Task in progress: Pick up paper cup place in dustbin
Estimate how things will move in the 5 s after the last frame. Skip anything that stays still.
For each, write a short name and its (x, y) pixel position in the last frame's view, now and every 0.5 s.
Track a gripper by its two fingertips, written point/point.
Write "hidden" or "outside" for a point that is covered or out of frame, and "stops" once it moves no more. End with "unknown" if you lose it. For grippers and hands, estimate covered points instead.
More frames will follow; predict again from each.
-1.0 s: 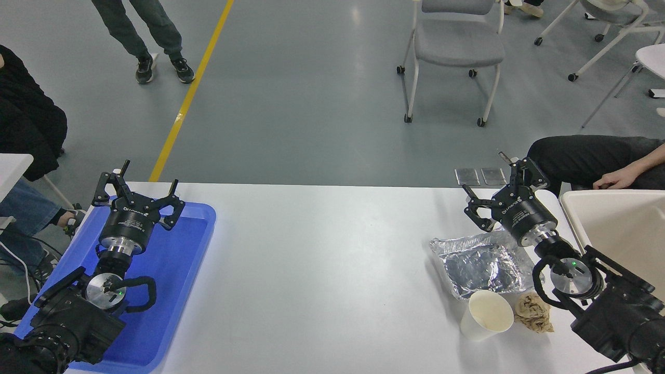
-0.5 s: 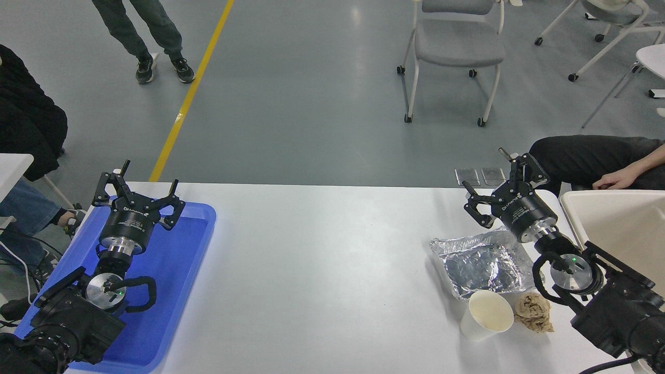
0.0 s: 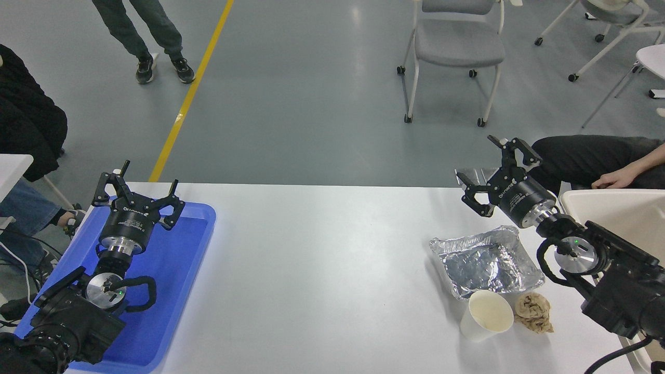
robot's right gripper: (487, 139)/(459, 174) (463, 124)/(455, 165) (458, 183)/(486, 205) (529, 247)/(574, 242) (590, 276)/(648, 270) (579, 265)/(638, 260) (524, 268)/(571, 265) (501, 298)/(542, 294) (495, 313)/(532, 306) (498, 312)/(504, 311) (500, 309)/(500, 309)

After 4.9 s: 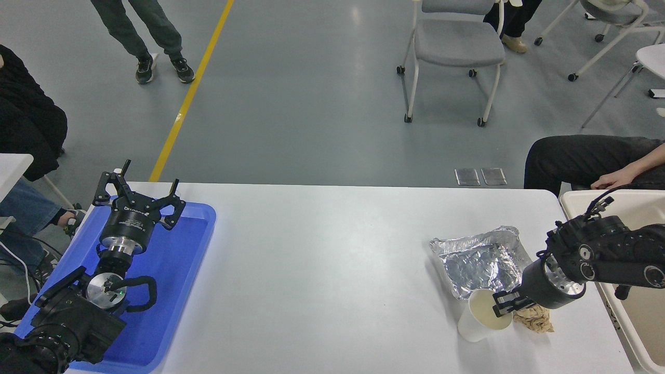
white paper cup: (484, 315) (505, 284) (536, 232) (586, 182) (627, 164) hidden hidden (655, 252) hidden hidden hidden
robot's right gripper: (500, 311)/(500, 311) (514, 290)/(514, 290) (566, 218)/(566, 218) (599, 181)/(599, 181) outside outside outside outside (659, 245)/outside (615, 192)/outside (535, 204)/(584, 198)

